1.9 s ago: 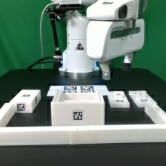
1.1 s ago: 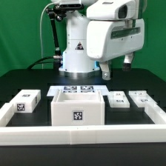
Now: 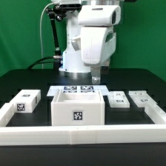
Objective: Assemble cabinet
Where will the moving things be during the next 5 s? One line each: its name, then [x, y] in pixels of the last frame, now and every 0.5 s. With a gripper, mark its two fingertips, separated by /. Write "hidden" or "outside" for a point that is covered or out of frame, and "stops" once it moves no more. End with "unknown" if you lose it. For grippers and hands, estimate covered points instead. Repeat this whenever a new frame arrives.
gripper: [97, 83]/[104, 74] [98, 86]/[96, 77] [97, 86]/[96, 77] [92, 88]/[91, 79] [89, 92]/[88, 82] [88, 96]/[87, 85] [87, 97]/[87, 86] [87, 99]/[87, 89] [88, 96]/[88, 86] [87, 94]/[87, 84] [88, 98]/[88, 87]

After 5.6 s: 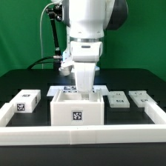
white cabinet body: [78, 109] [80, 109] [83, 110] [85, 110] [92, 111] [123, 116] [130, 115] stops
gripper: [85, 102]/[86, 91] [85, 98]/[86, 95] [85, 97]/[85, 96] [93, 98]/[93, 98] [99, 99]/[99, 99] [122, 103]/[122, 103] [134, 103]/[134, 102] [134, 106]/[132, 100] [136, 109]/[131, 97] [136, 102]/[131, 91] [136, 90]/[131, 82]

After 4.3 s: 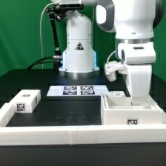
white cabinet door: [142, 99] [142, 99] [142, 99] [142, 99] [142, 99] [142, 99] [142, 99] [143, 98] [143, 95] [139, 89] [133, 87]
gripper: [136, 109]/[131, 97] [137, 91]/[132, 82] [136, 91]/[131, 82] [147, 88]/[143, 80] [148, 91]/[143, 82] [145, 99]/[140, 89] [143, 100]/[139, 91] [142, 96]/[142, 95] [142, 95]/[141, 94] [138, 84]/[138, 83] [132, 84]/[131, 83]

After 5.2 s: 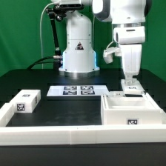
white cabinet door: [132, 87] [132, 88] [133, 89] [134, 91] [134, 93] [135, 95] [138, 100] [138, 101] stops
gripper: [129, 84]/[129, 83] [128, 85]/[128, 84] [131, 87]/[130, 86] [131, 87]/[130, 86] [131, 90]/[131, 89] [131, 91]/[130, 91] [134, 96]/[133, 95] [134, 98]/[134, 98] [135, 99]/[134, 98] [135, 100]/[134, 97] [137, 103]/[132, 94]

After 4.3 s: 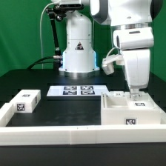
gripper: [135, 99]/[134, 98] [136, 102]/[133, 96] [137, 104]/[132, 94] [133, 88]/[129, 81] [129, 83]/[126, 77] [130, 84]/[126, 78] [128, 84]/[125, 77] [124, 87]/[121, 80] [121, 91]/[118, 84] [120, 96]/[118, 87] [119, 98]/[117, 89]

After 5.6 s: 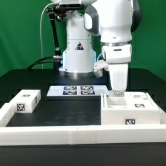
white cabinet door: [118, 99] [117, 97] [116, 91] [114, 86] [113, 85] [112, 87] [114, 90] [114, 89] [114, 88] [114, 89] [114, 90]
gripper: [118, 96]/[118, 95] [118, 94]/[118, 93] [117, 86]/[117, 85] [115, 82]/[115, 81] [112, 82]/[112, 81] [113, 84]/[113, 83] [114, 86]/[114, 85] [114, 86]/[114, 85] [114, 84]/[114, 83] [115, 86]/[115, 85] [115, 86]/[115, 85]

